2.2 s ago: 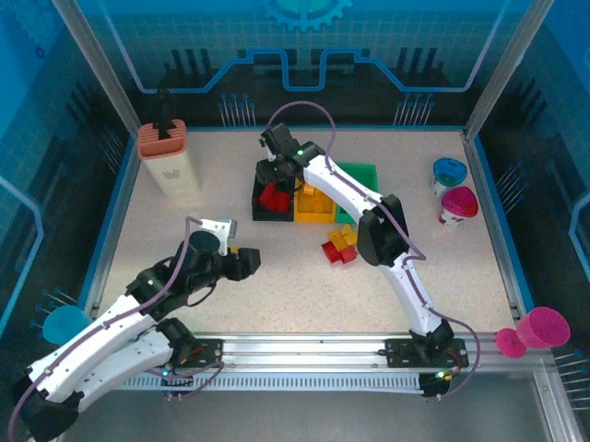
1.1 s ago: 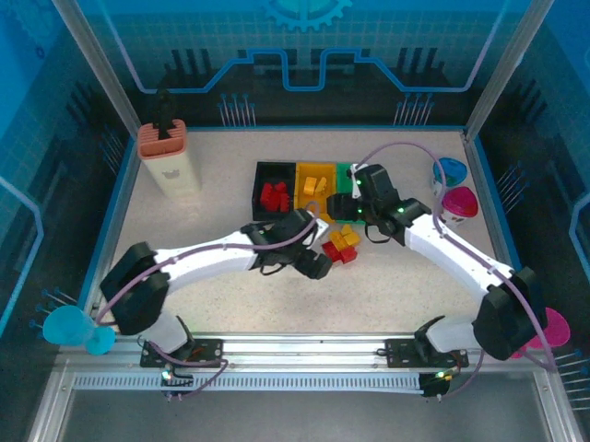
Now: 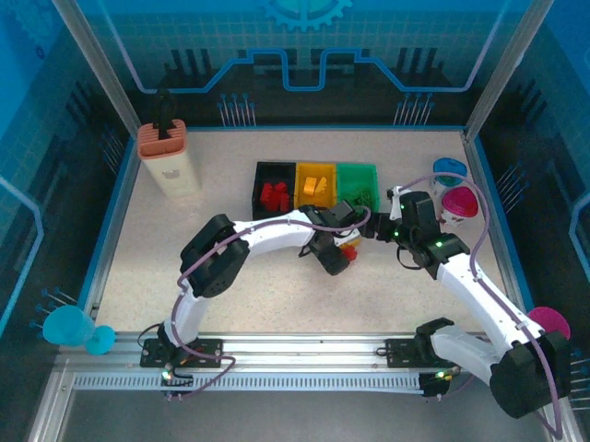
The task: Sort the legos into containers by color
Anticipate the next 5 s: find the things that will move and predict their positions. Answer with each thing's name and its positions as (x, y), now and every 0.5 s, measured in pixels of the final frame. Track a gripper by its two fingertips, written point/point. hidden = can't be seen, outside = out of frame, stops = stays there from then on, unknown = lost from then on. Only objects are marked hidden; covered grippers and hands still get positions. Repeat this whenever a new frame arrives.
robot's left gripper: (320, 244)/(336, 267) (322, 244)/(337, 266) (323, 247)/(333, 262) (294, 221)/(309, 232) (263, 195)/(281, 197) (257, 182)/(284, 182) (241, 180)/(269, 180) (233, 200)/(262, 201) (228, 215)/(256, 217) (225, 222)/(253, 223) (228, 237)/(255, 237)
robot's right gripper: (363, 219)/(387, 220) (367, 221)/(392, 222) (367, 222)/(392, 223) (365, 224)/(389, 226) (364, 227)/(388, 229) (364, 234)/(387, 235) (351, 250)/(375, 248) (341, 256)/(363, 252) (340, 252)/(350, 249) (331, 243)/(341, 239) (294, 206)/(304, 202)

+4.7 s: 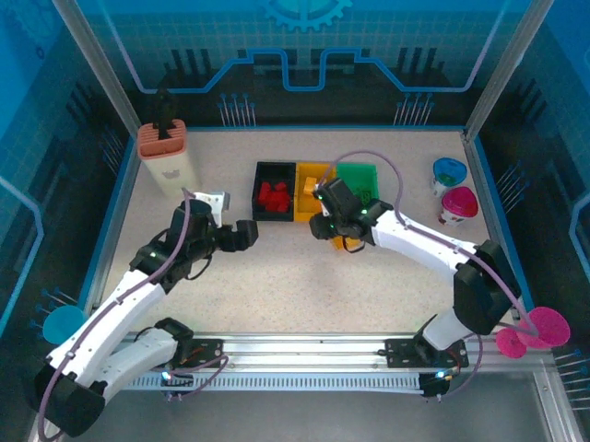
yellow curved lego brick: (337, 240) (337, 240) (337, 240) (337, 240) (337, 240) (337, 240) (337, 240) (331, 242) (322, 246) stops
robot's left gripper: (226, 225)/(254, 226) (230, 248)/(255, 248) (232, 253)/(257, 252) (233, 253)/(258, 254) (237, 253)/(262, 253) (246, 251)/(271, 253) (249, 252)/(274, 254) (249, 252)/(274, 254) (249, 252)/(274, 254) (250, 253)/(275, 255) (253, 258)/(279, 264)
robot's right gripper: (317, 226)/(328, 223) (279, 196)/(289, 193) (264, 180)/(275, 177) (278, 189)/(299, 183) (316, 213)/(335, 207) (340, 231)/(359, 227) (344, 234)/(362, 231) (340, 234)/(356, 231) (347, 244)/(360, 243) (343, 220)/(355, 219) (319, 187)/(330, 186)

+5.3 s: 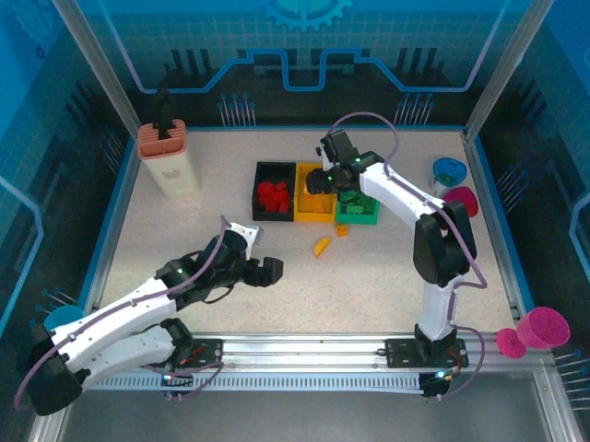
yellow curved lego brick: (322, 246) (322, 246) (322, 246) hidden hidden hidden hidden hidden (309, 203) stops
robot's left gripper: (255, 259)/(280, 265) (271, 258)/(297, 267) (304, 247)/(328, 258) (311, 248)/(328, 257) (316, 244)/(322, 248) (306, 204)/(312, 206) (297, 179)/(309, 182) (281, 170)/(311, 176) (253, 197)/(283, 205) (229, 224)/(259, 229) (218, 238)/(249, 242)
robot's right gripper: (312, 187)/(328, 185) (317, 192)/(335, 190) (338, 213)/(357, 212) (353, 223)/(371, 224) (358, 226)/(376, 228) (360, 229)/(377, 232) (360, 238)/(378, 240) (352, 243)/(372, 244) (337, 245)/(359, 244) (330, 230)/(350, 228) (331, 233)/(340, 231)

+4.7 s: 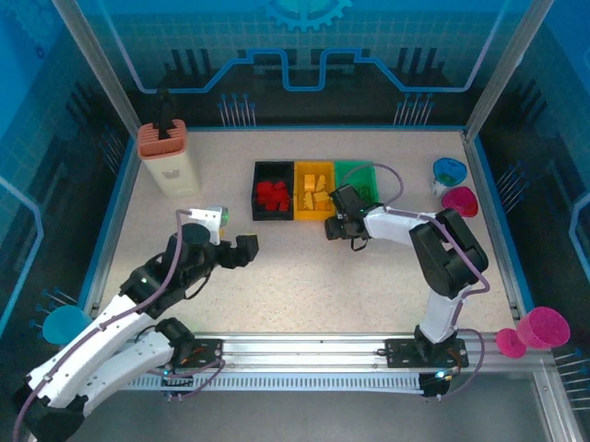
robot's left gripper: (223, 232)/(254, 236) (218, 240)/(249, 243) (222, 254)/(251, 255) (226, 256)/(254, 258) (225, 254)/(253, 256) (203, 227)/(240, 230) (198, 209)/(237, 214) (195, 215)/(234, 220) (184, 237)/(220, 240) (181, 234)/(216, 234) (171, 233)/(206, 227)
robot's right gripper: (332, 230)/(349, 228) (327, 232)/(336, 230) (305, 179)/(314, 177) (302, 177)/(311, 175) (297, 179)/(320, 177) (321, 169)/(347, 164) (357, 198)/(393, 187) (376, 232)/(411, 221) (383, 244)/(417, 237) (394, 229)/(428, 228) (389, 221)/(423, 221)

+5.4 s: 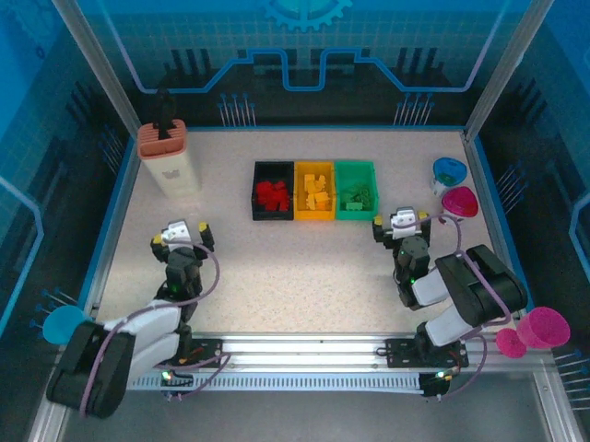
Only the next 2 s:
robot's left gripper: (164, 233)/(198, 224) (180, 216)/(213, 212) (190, 204)/(222, 203) stops
robot's right gripper: (383, 215)/(417, 212) (379, 215)/(412, 210) (388, 198)/(421, 196) (387, 203)/(419, 202) (387, 203)/(419, 202)

